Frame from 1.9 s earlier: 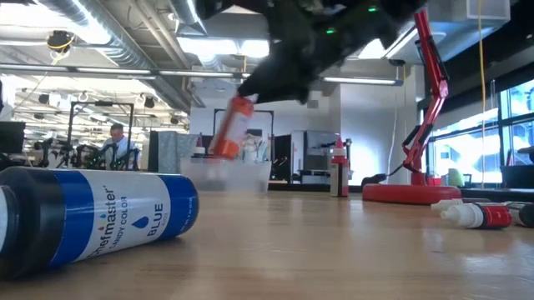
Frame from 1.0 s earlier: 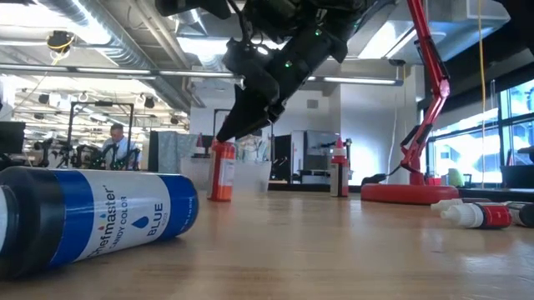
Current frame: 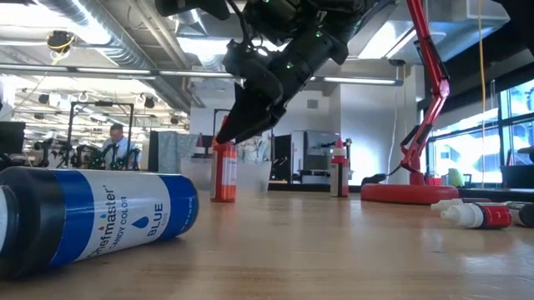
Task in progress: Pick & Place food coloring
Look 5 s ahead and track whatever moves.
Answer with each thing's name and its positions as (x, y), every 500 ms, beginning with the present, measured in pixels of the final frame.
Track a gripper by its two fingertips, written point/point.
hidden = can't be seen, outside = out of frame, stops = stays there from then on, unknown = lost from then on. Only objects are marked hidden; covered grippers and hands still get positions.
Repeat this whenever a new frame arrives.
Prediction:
orange food coloring bottle: (224, 163) (224, 163) (224, 163) (224, 163) (224, 163) (224, 163) (224, 163) (229, 163) (207, 178) (188, 191) (183, 191)
robot's left gripper: (227, 18)/outside (225, 19)/outside (230, 18)/outside (249, 15)/outside (255, 42)/(268, 15) (230, 85)/(253, 73) (216, 125)/(241, 115) (224, 150)/(247, 143) (221, 155)/(238, 150) (208, 154)/(211, 154) (198, 126)/(198, 126)
robot's right gripper: (217, 143)/(224, 147) (223, 123)/(232, 132) (251, 76)/(256, 90) (322, 51)/(315, 76) (370, 45)/(362, 69) (366, 43)/(363, 66) (365, 44)/(363, 66) (366, 47)/(364, 68) (365, 52)/(364, 70) stops

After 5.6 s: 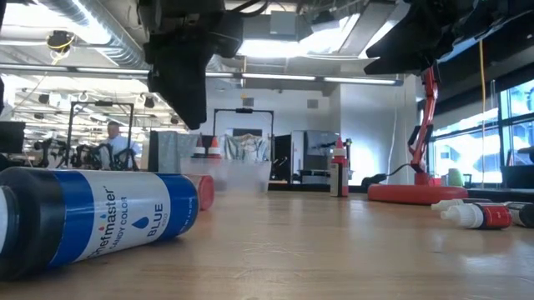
orange food coloring bottle: (178, 192) (179, 192) (179, 192) (179, 192) (181, 192) (184, 192) (184, 192) (184, 192) (183, 181) (199, 164) (252, 137)
robot's left gripper: (196, 129)/(200, 123) (212, 67)/(210, 53) (168, 108)/(157, 101) (152, 137)/(138, 137) (159, 164)/(141, 166) (158, 195)/(140, 202) (162, 189)/(146, 195) (154, 210)/(137, 218) (156, 206)/(146, 211) (164, 196)/(158, 197) (246, 159)/(248, 156)

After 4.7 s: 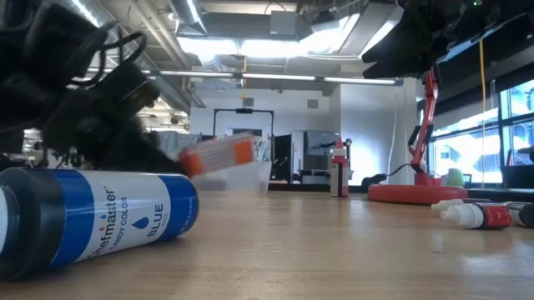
orange food coloring bottle: (207, 157) (283, 123) (258, 80) (239, 84) (244, 122) (247, 152) (252, 158) (253, 160) (255, 165) stops
robot's left gripper: (191, 179)/(187, 177) (266, 138)/(270, 136) (238, 80)/(240, 82) (233, 73)/(225, 78) (250, 111)/(239, 111) (253, 139)/(242, 139) (257, 146)/(247, 147) (258, 146)/(247, 147) (258, 146)/(247, 147) (262, 142)/(251, 143) (267, 138)/(253, 142)
robot's right gripper: (361, 60)/(362, 76) (364, 58)/(362, 76) (372, 52)/(364, 74) stops

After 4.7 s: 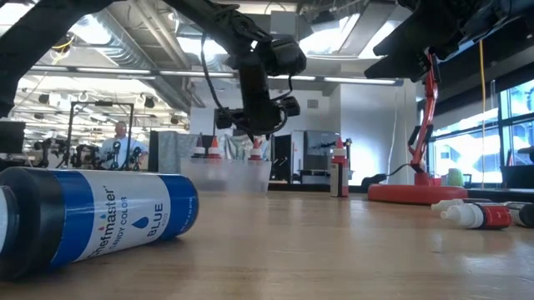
robot's left gripper: (266, 140)/(255, 142) (267, 134)/(250, 137) (270, 101)/(261, 111) outside (189, 33)/outside (49, 120)/(77, 102) outside outside outside (0, 188)/(2, 189) (219, 113)/(222, 113)
robot's right gripper: (372, 53)/(364, 76) (372, 53)/(364, 75) (373, 55)/(365, 77) (375, 52)/(366, 77) (383, 53)/(369, 78) (383, 55)/(369, 78) (383, 55)/(369, 78) (384, 55)/(369, 78) (384, 56)/(370, 79) (385, 57)/(369, 78) (374, 63)/(365, 79)

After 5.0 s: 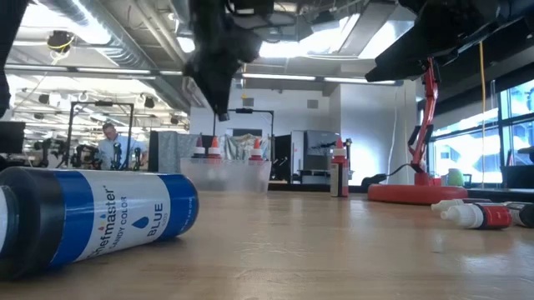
small dark dropper bottle: (223, 115) (231, 152) (232, 161) (232, 171) (233, 179) (233, 183) stops
robot's left gripper: (219, 113)/(222, 113) (229, 145)/(232, 145) (232, 168)/(236, 169) (230, 172)/(236, 173) (230, 172)/(236, 173) (228, 170)/(239, 171) (236, 89)/(243, 84) (100, 20)/(113, 10) outside outside outside

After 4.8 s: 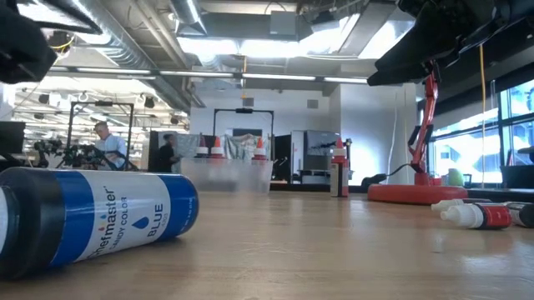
small white-capped dropper bottle: hidden hidden hidden (121, 147) (191, 133) (195, 152) (198, 167) (201, 175) (203, 183) (205, 187) (205, 187)
robot's left gripper: outside outside outside (125, 139)/(130, 138) (204, 119)/(207, 118) (196, 147)/(199, 147) (193, 164)/(196, 165) (198, 164)/(202, 165) (202, 139)/(208, 139) (215, 56)/(219, 46) (161, 44)/(167, 19)
robot's right gripper: (374, 67)/(367, 83) (374, 68)/(367, 83) (374, 68)/(367, 83) (373, 68)/(366, 83) (368, 68)/(365, 82) (364, 70)/(365, 81) stops

